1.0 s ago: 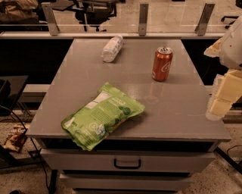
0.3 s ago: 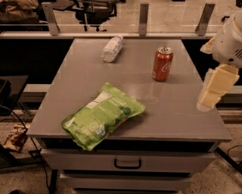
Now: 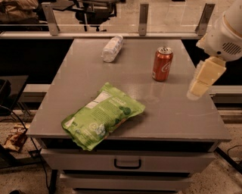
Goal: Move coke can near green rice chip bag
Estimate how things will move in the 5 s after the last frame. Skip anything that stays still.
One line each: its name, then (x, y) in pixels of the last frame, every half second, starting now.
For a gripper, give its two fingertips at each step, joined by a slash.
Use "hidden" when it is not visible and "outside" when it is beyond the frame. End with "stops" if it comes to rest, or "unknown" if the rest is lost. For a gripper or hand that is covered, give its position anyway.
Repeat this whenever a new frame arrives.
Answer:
red coke can: (162, 64) (162, 64) (162, 64) (162, 64) (162, 64) (162, 65) (161, 65) (159, 66) (152, 69) (144, 73) (140, 77)
robot gripper with yellow fingers: (192, 96)/(197, 45) (182, 84)/(193, 40) (175, 78)/(187, 41) (168, 74)/(179, 43) (162, 71)/(171, 46) (159, 69)/(166, 49) (157, 67)/(162, 52) (153, 67)/(157, 54) (147, 70)/(151, 56) (140, 74)/(142, 60) (136, 78)/(138, 63)

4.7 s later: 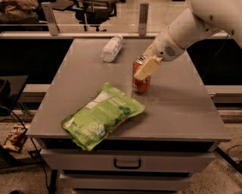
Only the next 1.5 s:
red coke can: (141, 75) (139, 77) (137, 78) (137, 79)
robot gripper with yellow fingers: (137, 77)/(140, 62) (135, 79)/(137, 64) (133, 80)/(135, 64) (134, 87)/(137, 57)

